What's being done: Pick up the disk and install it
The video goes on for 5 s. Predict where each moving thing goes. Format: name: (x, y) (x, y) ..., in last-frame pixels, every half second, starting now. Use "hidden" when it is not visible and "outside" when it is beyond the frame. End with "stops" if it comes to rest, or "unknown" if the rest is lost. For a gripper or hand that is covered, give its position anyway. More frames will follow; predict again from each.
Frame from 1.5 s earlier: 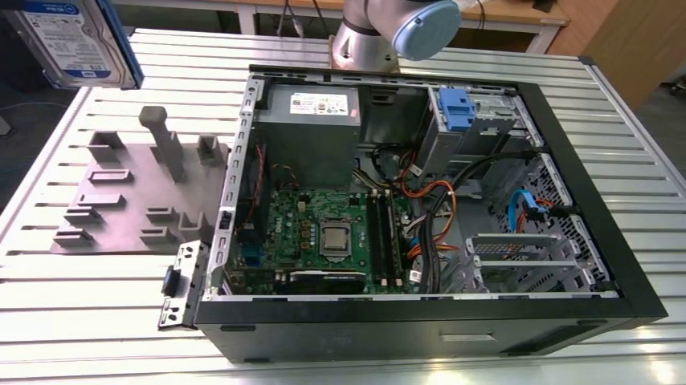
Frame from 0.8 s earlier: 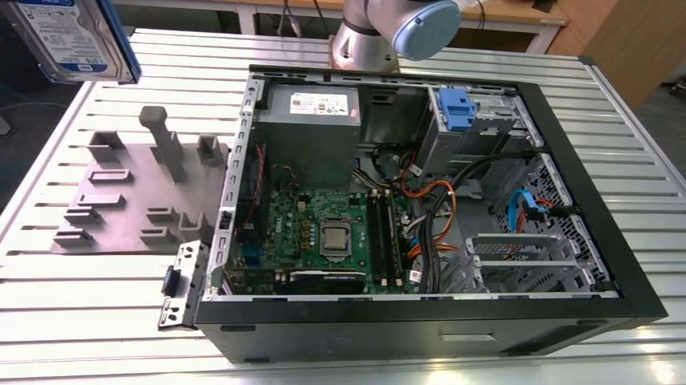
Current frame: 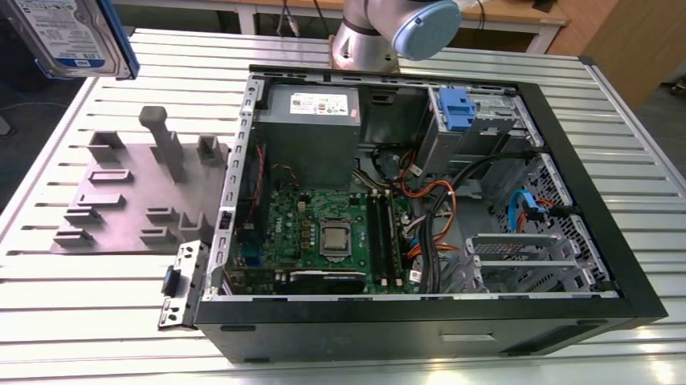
hard disk in blue caddy: (72, 32) (71, 31) (71, 30) (70, 28) (70, 27) (69, 26) (69, 26) (69, 25) (68, 23) (66, 20) (65, 17)

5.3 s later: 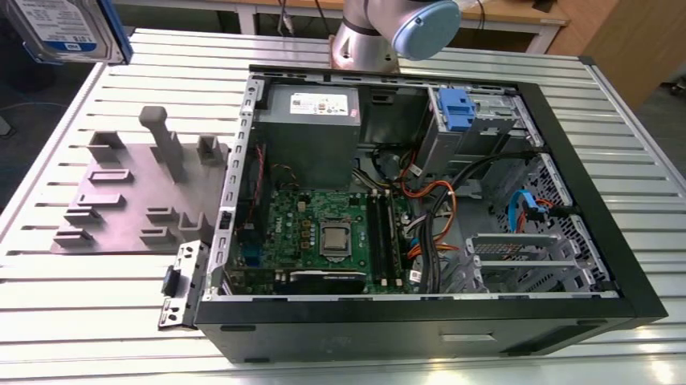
hard disk in blue caddy: (64, 16) (63, 13) (61, 11) (60, 8) (58, 6) stops

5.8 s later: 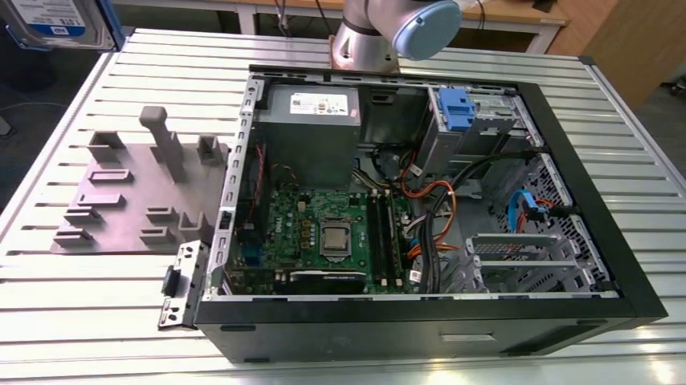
hard disk in blue caddy: (54, 4) (54, 4) (55, 4) (57, 4) (59, 4) (62, 4) (64, 4) (66, 4) (68, 4) stops

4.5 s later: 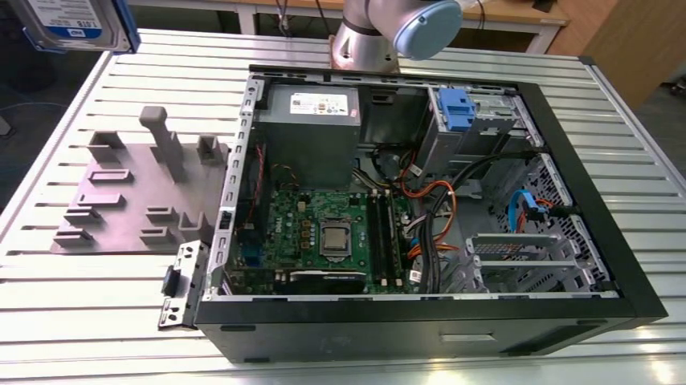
hard disk in blue caddy: (70, 4) (72, 5) (74, 5) (75, 5) (75, 6) (74, 7) (74, 7) (76, 7) (79, 7) (83, 7) (87, 7)

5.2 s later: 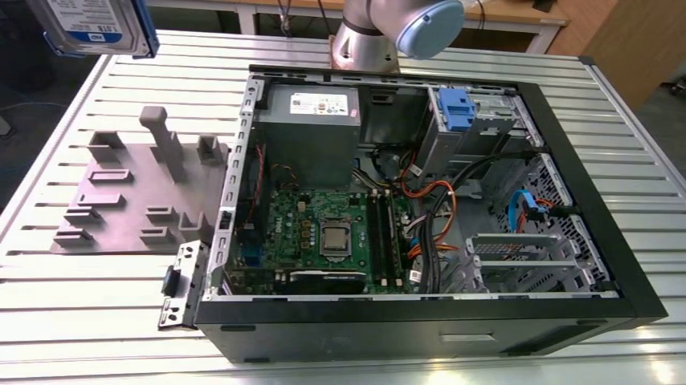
hard disk in blue caddy: (89, 7) (92, 7) (95, 7) (98, 7) (100, 7) (102, 7) (105, 7) (108, 7) (110, 7) (113, 8) (116, 9)

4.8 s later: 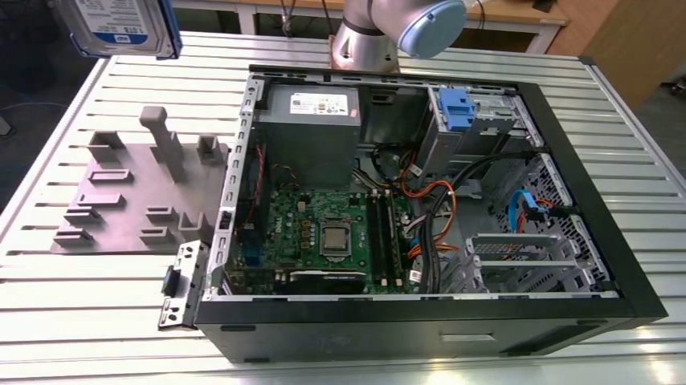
hard disk in blue caddy: (115, 9) (117, 9) (120, 9) (123, 9) (125, 9) (128, 9) (131, 9) (133, 9) (137, 9) (140, 9) (144, 9)

